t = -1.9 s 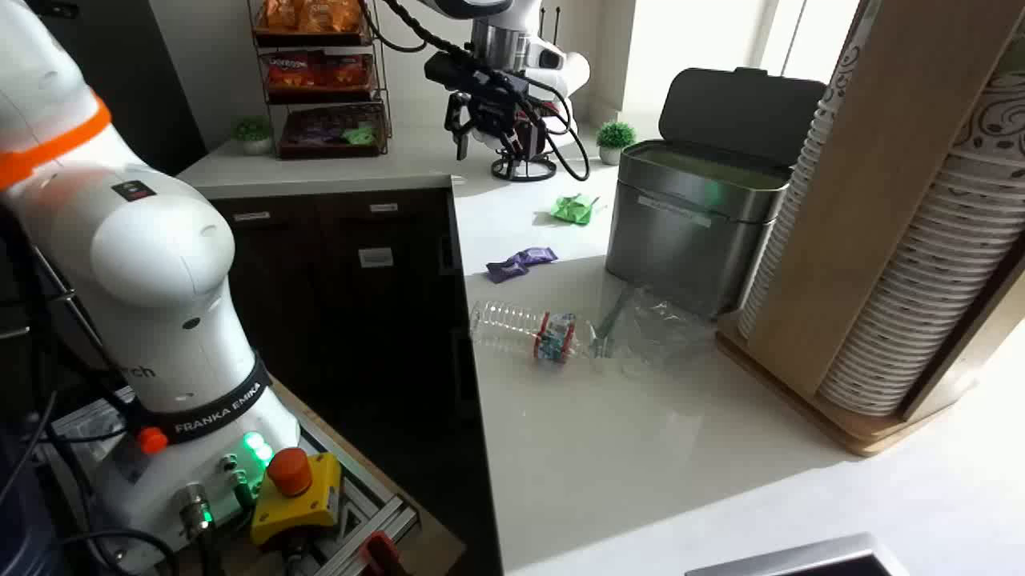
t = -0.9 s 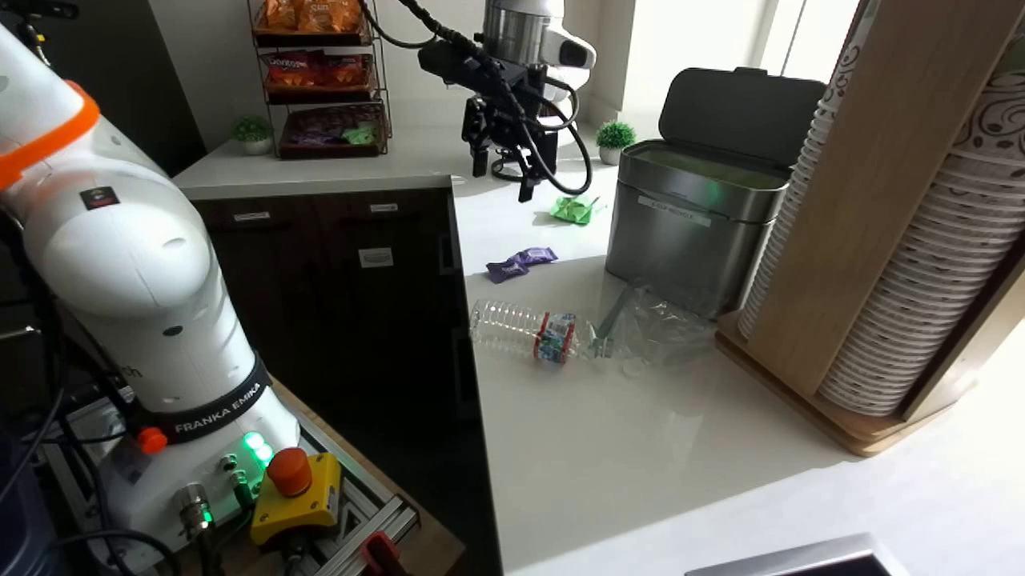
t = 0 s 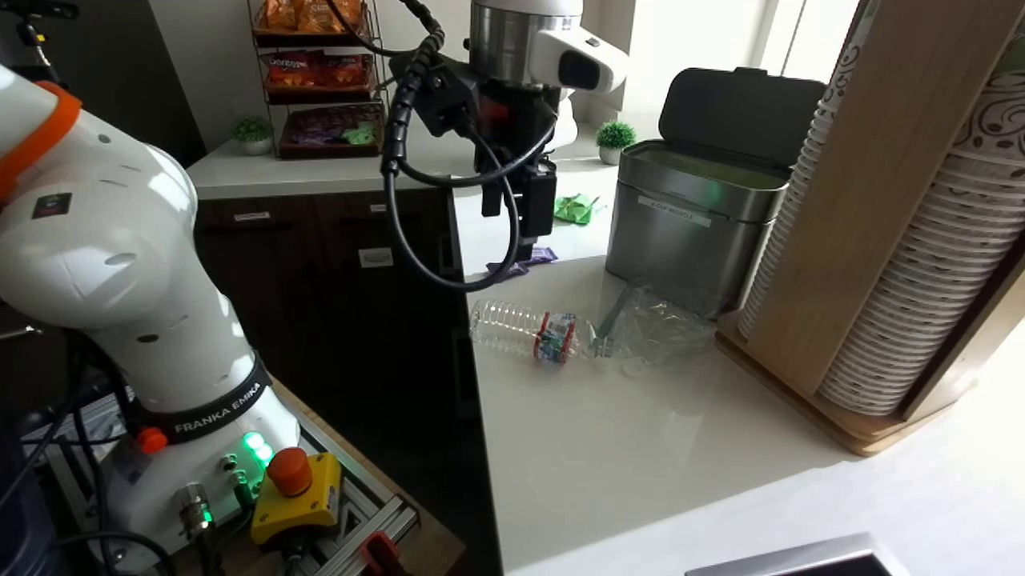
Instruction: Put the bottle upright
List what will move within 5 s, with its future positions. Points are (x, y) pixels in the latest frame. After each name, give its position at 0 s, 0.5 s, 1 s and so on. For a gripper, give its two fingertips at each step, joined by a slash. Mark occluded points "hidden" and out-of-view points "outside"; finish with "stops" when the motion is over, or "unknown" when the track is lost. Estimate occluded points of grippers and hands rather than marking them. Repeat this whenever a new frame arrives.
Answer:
clear plastic water bottle: (533, 333) (533, 333) (533, 333) (533, 333) (533, 333) (533, 333) (533, 333) (533, 333) (533, 333) (533, 333) (547, 314)
gripper: (520, 260)/(492, 220) (539, 305)/(520, 265) (575, 372)/(573, 324) (602, 375)/(606, 326) (609, 355)/(609, 311) (605, 362)/(604, 319) (608, 366)/(608, 326) (613, 368)/(614, 329) (610, 364)/(612, 345) (605, 364)/(610, 335) (606, 360)/(608, 347)

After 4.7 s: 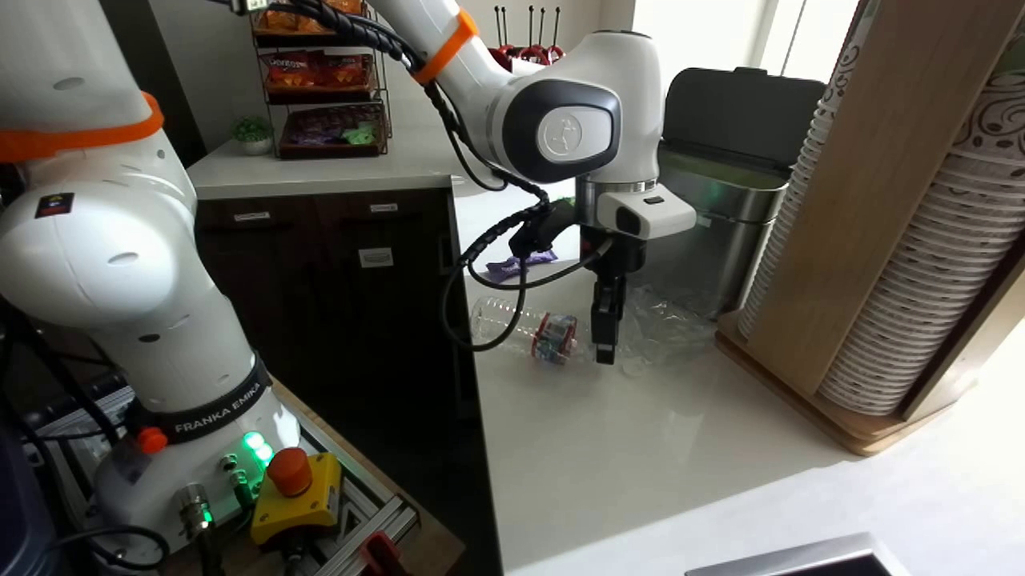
clear plastic water bottle: (533, 333) (559, 298) (585, 263) (600, 227) (596, 195) (598, 181) (600, 167) (607, 167) (609, 180) (609, 189) (601, 200)
gripper: (605, 362)/(609, 343) (609, 359)/(610, 347) (673, 289)/(667, 281) (689, 175)/(679, 173) (660, 129)/(649, 125) (647, 115)/(636, 113) (653, 103)/(642, 103) (654, 71)/(646, 73) (648, 108)/(646, 106) (639, 119)/(639, 116) (630, 125)/(635, 122)

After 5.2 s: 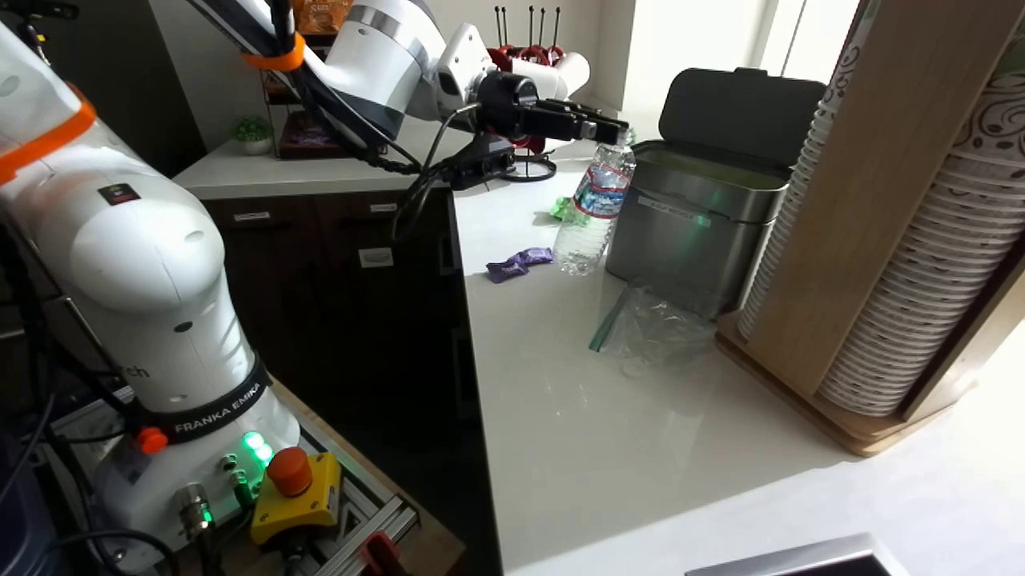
clear plastic water bottle: (596, 206) (592, 224) (589, 241) (589, 255) (596, 261) (591, 265) (583, 268) (575, 272) stops
gripper: (618, 132)/(625, 129) (605, 150)/(611, 146) (605, 171)/(611, 167) (607, 195)/(613, 192) (613, 195)/(622, 192) (607, 196)/(627, 190) (597, 194)/(627, 185) (601, 171)/(635, 159) (618, 156)/(653, 135) (609, 173)/(650, 144) (582, 188)/(633, 156)

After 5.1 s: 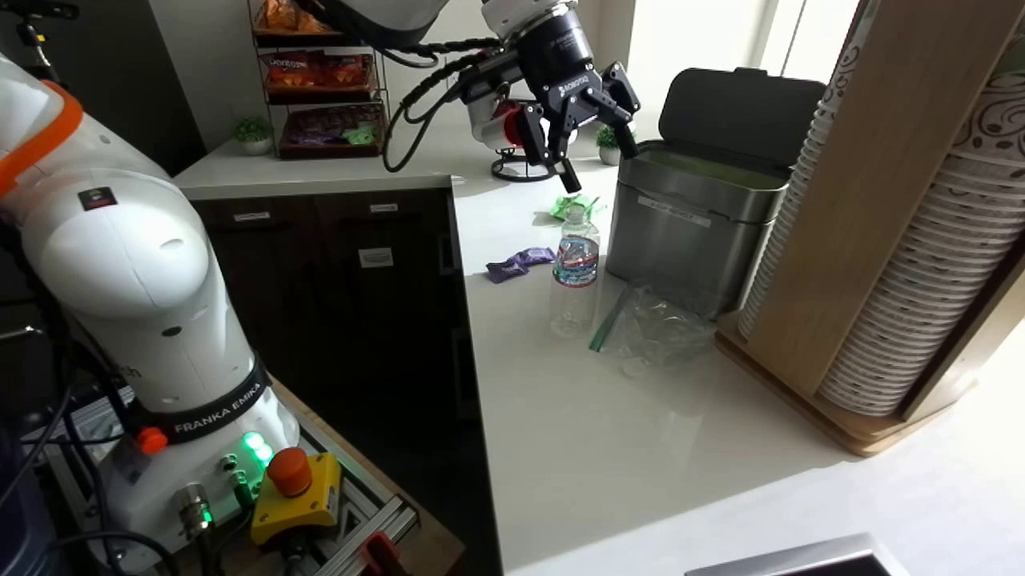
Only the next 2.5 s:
gripper: (580, 190)/(631, 158) (593, 191)/(631, 155) (609, 206)/(620, 168) (616, 209)/(600, 173) (622, 193)/(594, 161) (622, 179)/(591, 151)

